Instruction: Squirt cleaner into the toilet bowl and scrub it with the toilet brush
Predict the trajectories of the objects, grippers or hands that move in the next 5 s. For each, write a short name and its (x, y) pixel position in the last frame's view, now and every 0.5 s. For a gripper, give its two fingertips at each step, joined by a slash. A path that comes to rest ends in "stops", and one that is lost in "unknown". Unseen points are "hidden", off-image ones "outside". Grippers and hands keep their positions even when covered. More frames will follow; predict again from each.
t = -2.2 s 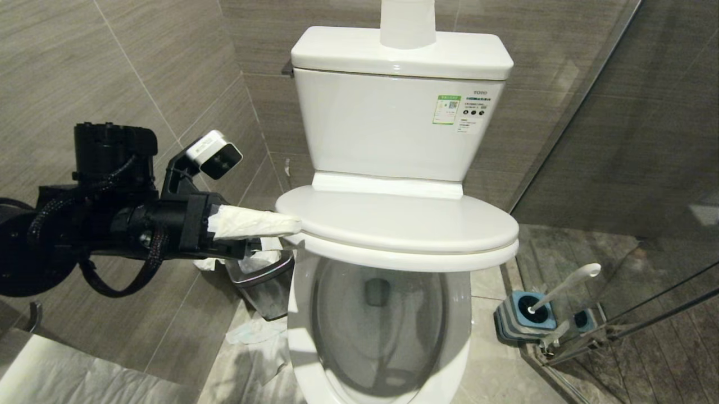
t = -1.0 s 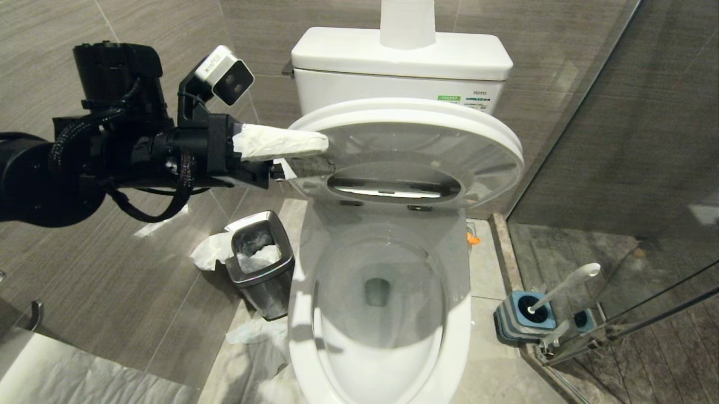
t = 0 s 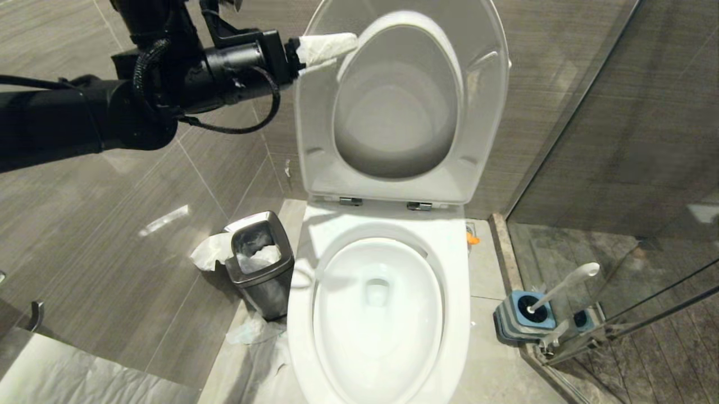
robot's left gripper: (329, 62)/(352, 48) (332, 83)/(360, 92) (332, 78)/(366, 90) (334, 82)/(372, 94) (338, 87)/(376, 102) (338, 90)/(376, 107) (333, 76)/(373, 89) (307, 25)/(353, 21) outside outside outside

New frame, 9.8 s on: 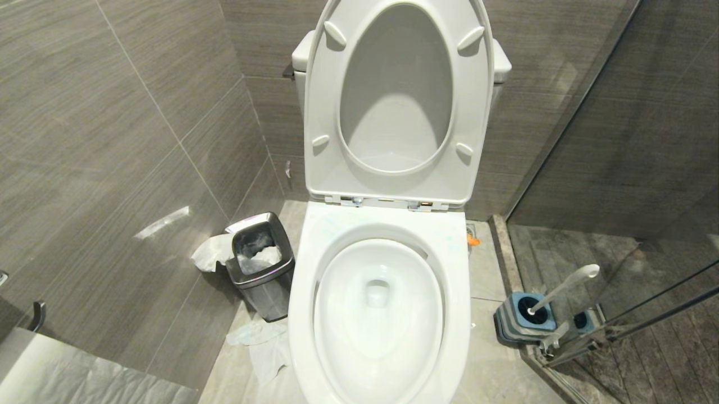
white toilet lid: (398, 85) (398, 85) (398, 85) (398, 85) (398, 85) (398, 85) (398, 85) (398, 85) (399, 81) (403, 66) (411, 42)
white toilet seat: (398, 88) (398, 88) (398, 88) (398, 88) (398, 88) (398, 88) (398, 88) (398, 88) (399, 83) (403, 68) (411, 44)
white cleaner bottle with orange cap: (457, 252) (457, 252) (457, 252) (457, 252) (457, 252) (457, 252) (457, 252) (457, 252) (458, 251) (461, 243) (465, 233)

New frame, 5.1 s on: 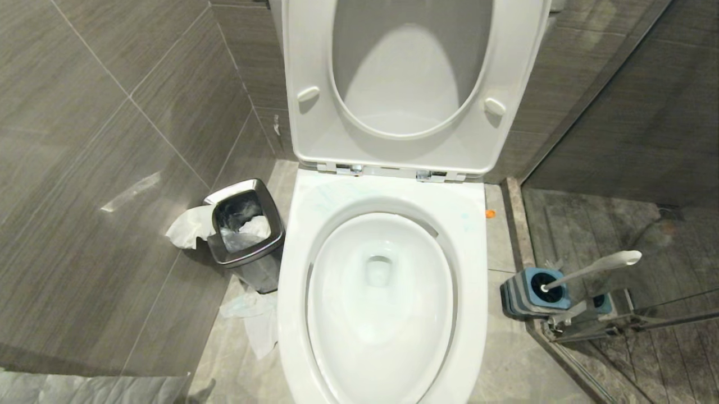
white toilet lid: (413, 34) (424, 6) (436, 0) (451, 0) (459, 0) stops
white toilet seat: (413, 36) (424, 8) (436, 1) (451, 0) (459, 0) stops
white cleaner bottle with orange cap: (467, 229) (477, 213) hidden hidden hidden hidden hidden hidden hidden hidden hidden
robot's right gripper: outside outside outside outside outside (654, 377)/(655, 377) (603, 312)/(604, 312) (566, 272)/(567, 272) (546, 252)/(549, 252) (522, 230)/(551, 227) (503, 211)/(539, 208)

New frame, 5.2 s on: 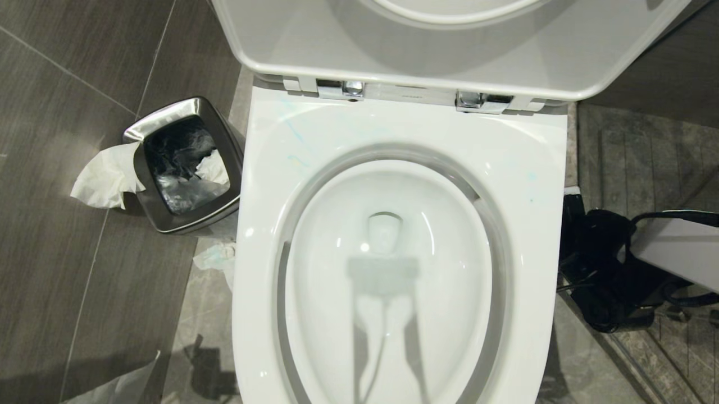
white cleaner bottle with orange cap: hidden hidden hidden hidden hidden hidden hidden hidden hidden (555, 147) (608, 132)
robot's right gripper: (497, 207)/(534, 204) (483, 197)/(520, 193) (478, 185)/(516, 180) (476, 175)/(514, 169) (473, 169)/(512, 162) (474, 159)/(514, 152) (477, 157)/(510, 151) (484, 154)/(505, 150) (500, 145)/(522, 141) (523, 140)/(548, 136) (568, 141)/(598, 137)

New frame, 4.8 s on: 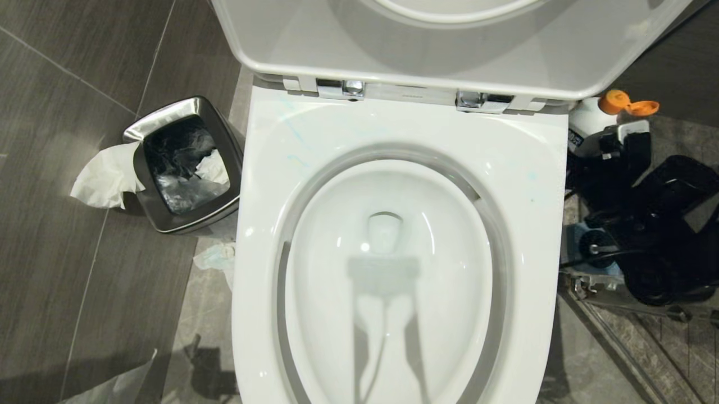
white toilet lid: (460, 0) (460, 0) (460, 0) (460, 0) (458, 0) (446, 0) (433, 0) (423, 14) (413, 36) (408, 52) (408, 52)
white toilet seat: (460, 0) (460, 0) (460, 0) (460, 0) (458, 0) (446, 0) (433, 0) (423, 15) (413, 38) (408, 54) (408, 54)
white cleaner bottle with orange cap: (577, 136) (645, 128) (681, 141) (711, 175) (718, 173) (718, 169) (718, 165) (718, 161) (717, 162) (702, 158) (688, 148)
robot's right gripper: (545, 141)/(572, 137) (615, 128)/(651, 125) (696, 112)/outside outside outside outside outside outside outside outside (676, 89)/outside

